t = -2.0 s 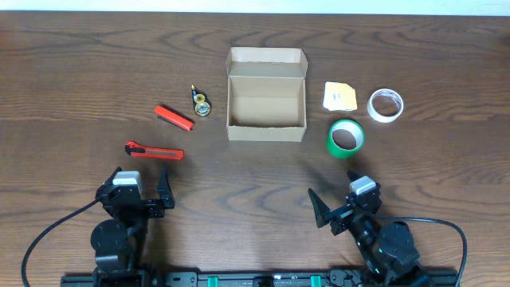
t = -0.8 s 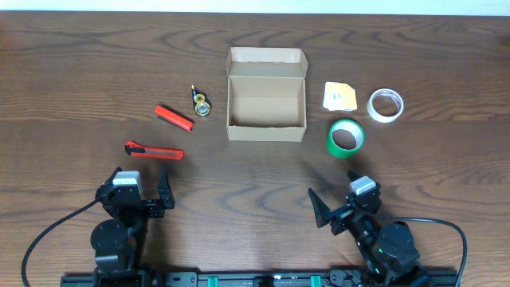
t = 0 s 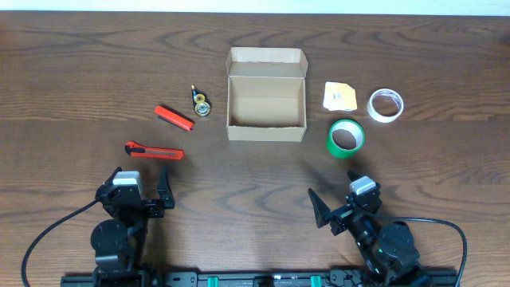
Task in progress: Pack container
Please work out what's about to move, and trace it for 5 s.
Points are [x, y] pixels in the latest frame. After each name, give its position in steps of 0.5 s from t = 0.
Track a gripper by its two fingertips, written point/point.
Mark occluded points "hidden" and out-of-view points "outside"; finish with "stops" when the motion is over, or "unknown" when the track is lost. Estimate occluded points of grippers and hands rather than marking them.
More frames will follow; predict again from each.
green tape roll: [345, 139] [345, 139] [345, 139] [345, 139] [345, 139] [346, 132] [348, 116] [350, 100] [289, 78] [243, 93] [249, 90]
robot's right gripper: [310, 190]/[347, 172] [310, 190]/[347, 172] [310, 188]/[345, 173] [315, 179]/[339, 174] [336, 142]/[377, 144] [349, 139]/[386, 147] [349, 140]/[370, 145] [367, 116]/[368, 116] [283, 69]/[284, 69] [260, 93]/[261, 93] [267, 90]/[267, 90]

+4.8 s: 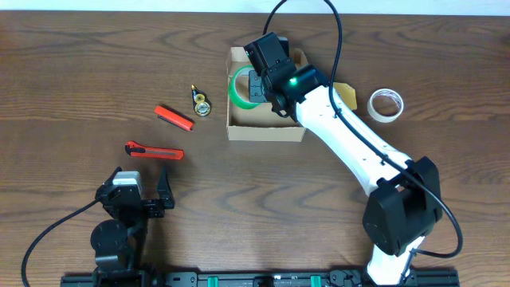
green tape roll: [249, 87] [251, 98] [257, 106] [258, 107] [258, 107] [258, 107] [258, 107] [258, 107] [258, 107] [258, 107] hidden
white tape roll: [386, 105] [386, 105] [386, 105] [386, 105] [386, 105] [386, 105] [386, 106] [386, 113] [392, 85] hidden hidden
robot's right gripper: [266, 84]/[267, 84] [266, 97]/[267, 97] [258, 96]/[274, 96] [303, 68]/[333, 71] [388, 88]/[417, 100] [370, 102]/[394, 110] [366, 105]/[383, 110] [369, 107]/[374, 109] [380, 86]/[380, 86] [283, 57]/[283, 57] [238, 97]/[238, 97]

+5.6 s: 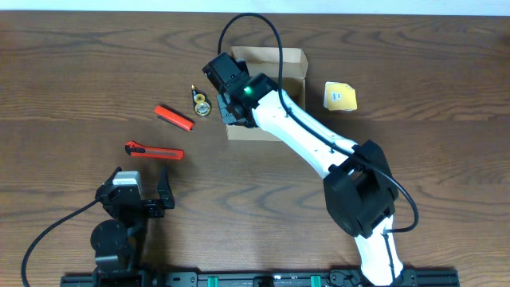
robot's right gripper: [240, 104]/[240, 104] [246, 98]/[246, 98] [242, 101]/[242, 100] [235, 101]/[252, 98] [324, 49]/[357, 51] [362, 69]/[406, 79] [339, 92]/[376, 100] [333, 87]/[369, 95] [327, 89]/[361, 97] [323, 94]/[356, 101] [325, 96]/[359, 103]

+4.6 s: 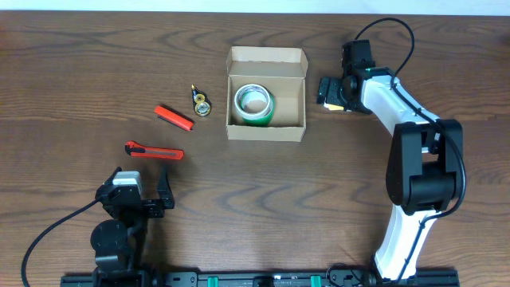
yellow sticky note pad: [340, 96] [340, 96] [340, 96] [342, 88] [322, 80] [266, 75] hidden hidden hidden hidden [252, 94]
robot's right gripper: [322, 96]/[355, 102] [325, 97]/[359, 104] [325, 99]/[356, 105] [328, 100]/[354, 105] [335, 56]/[363, 61] [250, 61]/[280, 60] [237, 95]/[264, 96] [239, 100]/[266, 101] [237, 97]/[270, 98] [238, 98]/[275, 98] [295, 92]/[344, 89]

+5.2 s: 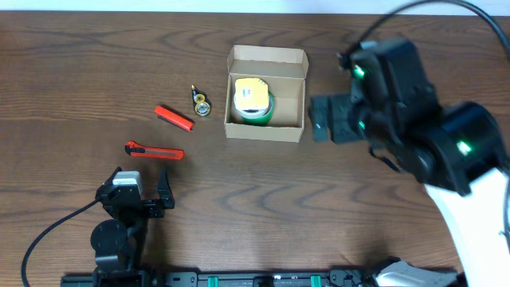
robot's left gripper: [123, 168]/[164, 167] [126, 165]/[167, 166] [133, 164]/[174, 166] [122, 133]/[160, 120] [147, 122]/[170, 95] [156, 129]/[170, 96] [149, 126]/[162, 93] [161, 125]/[175, 94] [161, 129]/[175, 102] [161, 131]/[175, 104] [165, 129]/[174, 111]
robot's right gripper: [312, 111]/[363, 104] [316, 124]/[367, 114] stops

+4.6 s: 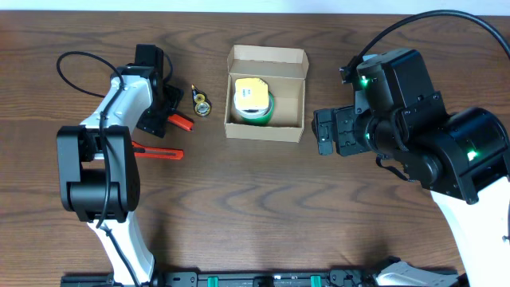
red stapler: [174, 118] [174, 118] [169, 102] [164, 86] [232, 75] [275, 92] [284, 100] [288, 104] [291, 106] stops
robot's left gripper: [161, 131]/[175, 105] [166, 127]/[173, 113] [168, 119]/[170, 114] [158, 83]/[161, 79] [233, 61]/[238, 60] [282, 85]/[287, 86] [283, 91]/[289, 91] [287, 93]/[292, 93] [291, 94]/[297, 94] [292, 96]/[297, 95] [285, 96]/[304, 95]
robot's right gripper: [315, 125]/[366, 115] [315, 125]/[366, 115] [315, 125]/[366, 115] [315, 125]/[366, 115] [315, 125]/[366, 115] [323, 145]/[374, 134] stops

